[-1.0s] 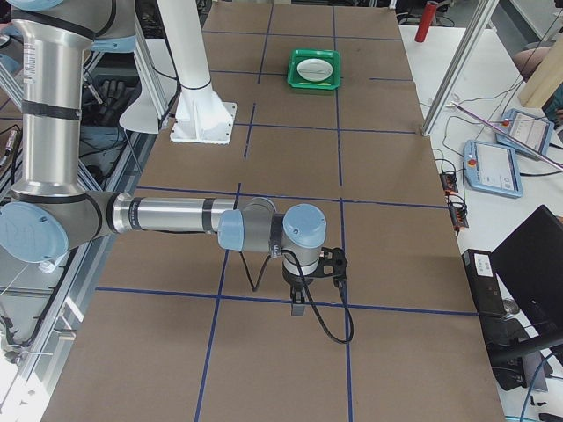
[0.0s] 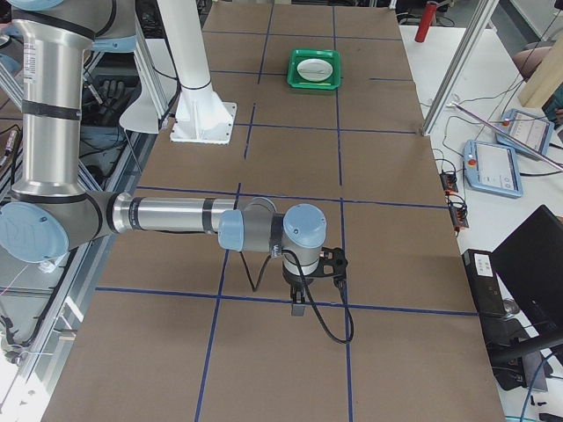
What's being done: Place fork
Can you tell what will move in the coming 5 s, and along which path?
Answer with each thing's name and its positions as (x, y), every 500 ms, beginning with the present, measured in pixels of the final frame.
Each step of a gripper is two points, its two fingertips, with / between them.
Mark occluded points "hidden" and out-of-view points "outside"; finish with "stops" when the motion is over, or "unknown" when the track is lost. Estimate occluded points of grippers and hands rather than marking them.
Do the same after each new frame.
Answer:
small pale plastic fork: (313, 72) (313, 72) (313, 72) (313, 72) (313, 72) (314, 72) (314, 71) (315, 69) (316, 63) (317, 57) (318, 51)
right gripper: outside (321, 34)/(321, 32) (318, 52)/(318, 50) (315, 69)/(315, 66) (313, 72)/(313, 71) (313, 73)/(313, 71) (313, 72)/(313, 70) (314, 70)/(314, 68) (315, 64)/(315, 63) (316, 58)/(316, 56) (317, 52)/(317, 50)

